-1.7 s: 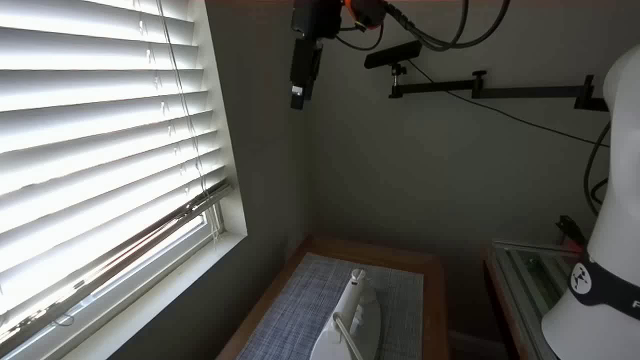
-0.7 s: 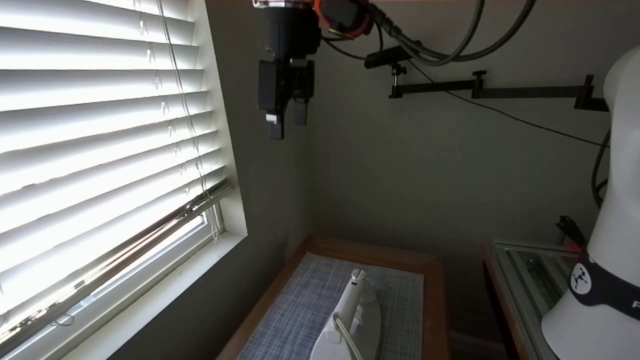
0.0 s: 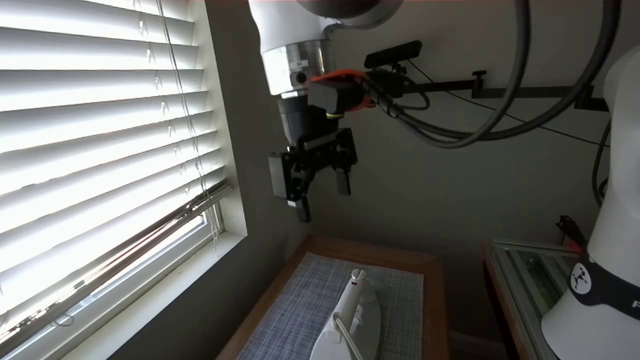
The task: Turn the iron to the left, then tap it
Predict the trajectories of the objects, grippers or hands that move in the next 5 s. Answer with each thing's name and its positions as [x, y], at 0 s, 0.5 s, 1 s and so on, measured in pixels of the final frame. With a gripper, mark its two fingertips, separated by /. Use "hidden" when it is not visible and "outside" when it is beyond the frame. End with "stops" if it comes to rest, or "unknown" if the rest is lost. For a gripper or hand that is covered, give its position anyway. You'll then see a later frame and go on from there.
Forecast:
gripper: [344, 195]/[308, 220] [367, 218]/[330, 246] [371, 222]/[329, 245] [367, 252]/[320, 267] [380, 280]/[333, 295] [383, 295]/[334, 307] [382, 297]/[335, 309] [379, 298]/[333, 309] [378, 303]/[334, 313] [365, 311]/[342, 316] [362, 318]/[352, 320]

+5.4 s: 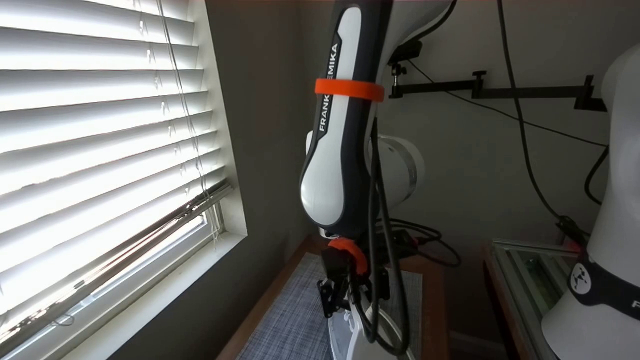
white clothes iron: [367, 329] [359, 323] [352, 316] [353, 317] [349, 315] [345, 321] [346, 323] [347, 325] [351, 325] stops
gripper: [359, 319]/[359, 319] [352, 310]/[352, 310] [345, 302]/[345, 302] [348, 303]/[348, 303] [347, 301]/[347, 301] [343, 306]/[343, 306] [337, 312]/[337, 312] [342, 320]/[342, 320] [346, 322]/[346, 322] [350, 320]/[350, 320] [351, 319]/[351, 319]

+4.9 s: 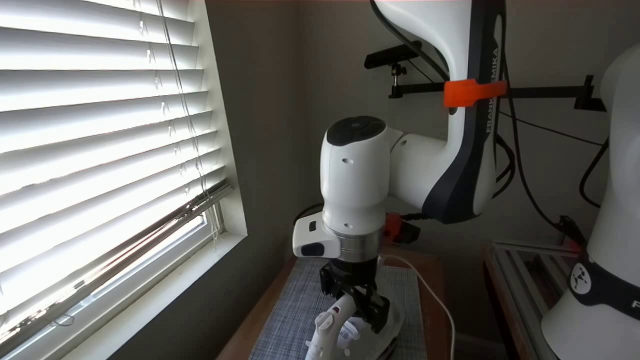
gripper: [351, 320]/[351, 320] [348, 317]/[348, 317] [342, 311]/[356, 325] [327, 291]/[357, 322] [323, 273]/[349, 309] [327, 267]/[334, 309] [331, 264]/[329, 283] [329, 277]/[329, 277] [325, 296]/[325, 297] [320, 311]/[320, 311] [316, 314]/[315, 314]

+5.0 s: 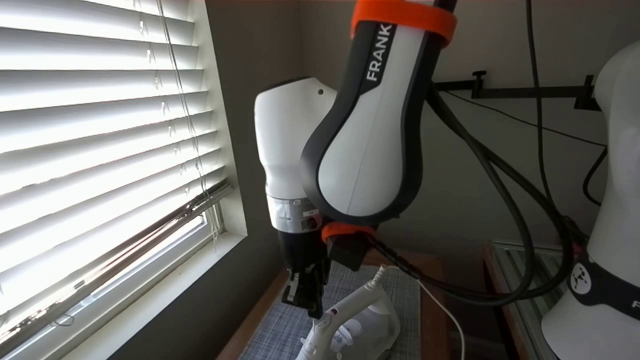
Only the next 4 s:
gripper: [316, 314]/[315, 314] [316, 315]/[315, 316] [316, 318]/[315, 319] [315, 319]/[315, 319] [315, 319]/[315, 319] [315, 318]/[315, 318] [311, 307]/[311, 307] [309, 286]/[301, 298] [312, 267]/[291, 301]

